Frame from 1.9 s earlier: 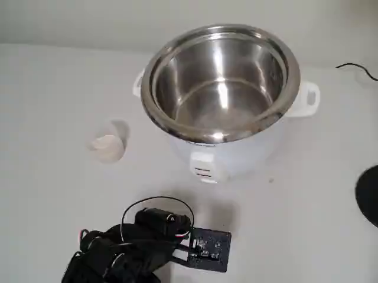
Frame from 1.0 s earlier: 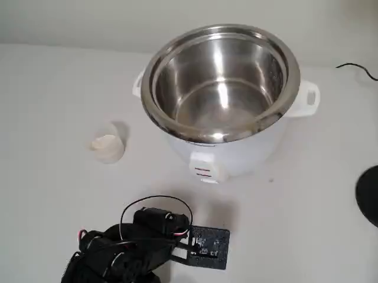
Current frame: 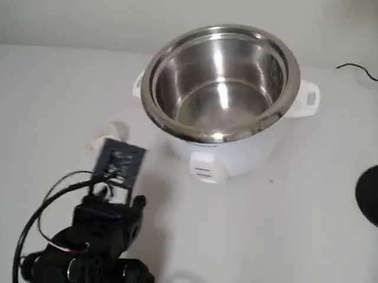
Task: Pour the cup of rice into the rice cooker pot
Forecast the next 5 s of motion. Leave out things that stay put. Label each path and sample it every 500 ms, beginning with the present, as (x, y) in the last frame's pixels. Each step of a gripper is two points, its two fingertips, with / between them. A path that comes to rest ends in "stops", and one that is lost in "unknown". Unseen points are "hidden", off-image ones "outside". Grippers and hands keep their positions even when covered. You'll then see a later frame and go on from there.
translucent plastic cup: (106, 142) (106, 142) (106, 142) (106, 142) (106, 142) (106, 142) (107, 140) (110, 135) (111, 131) (110, 108) (97, 71)
black robot gripper: (105, 192)/(140, 199) (63, 176)/(118, 162) (72, 175)/(127, 158) (86, 169)/(135, 151) (87, 161)/(134, 140) (87, 157)/(132, 133) (88, 152)/(129, 129) (92, 141)/(128, 126) (95, 137)/(129, 124) (93, 113)/(129, 103) (78, 79)/(118, 69)

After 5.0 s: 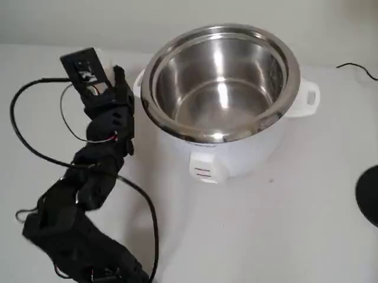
translucent plastic cup: (97, 71) (124, 50) (151, 32) (177, 30) (190, 35) (203, 40) (184, 40) (144, 36) (104, 33) (93, 60) (103, 108)
black robot gripper: (78, 79)/(118, 69) (102, 47)/(148, 48) (128, 18)/(176, 35) (160, 3)/(194, 50) (181, 8)/(198, 58) (202, 13)/(202, 66) (180, 17)/(185, 65) (129, 18)/(154, 58) (78, 20)/(123, 51) (66, 55)/(116, 73) (81, 110)/(125, 113)

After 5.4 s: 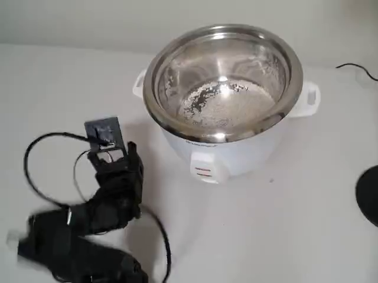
black robot gripper: (92, 155)/(132, 145) (94, 159)/(135, 144) (95, 165)/(139, 146) (99, 172)/(149, 160) (104, 164)/(155, 153) (102, 136)/(158, 136) (97, 143)/(152, 167) (171, 185)/(174, 202) (181, 216)/(183, 223) (184, 219)/(186, 226) (184, 219)/(186, 226)

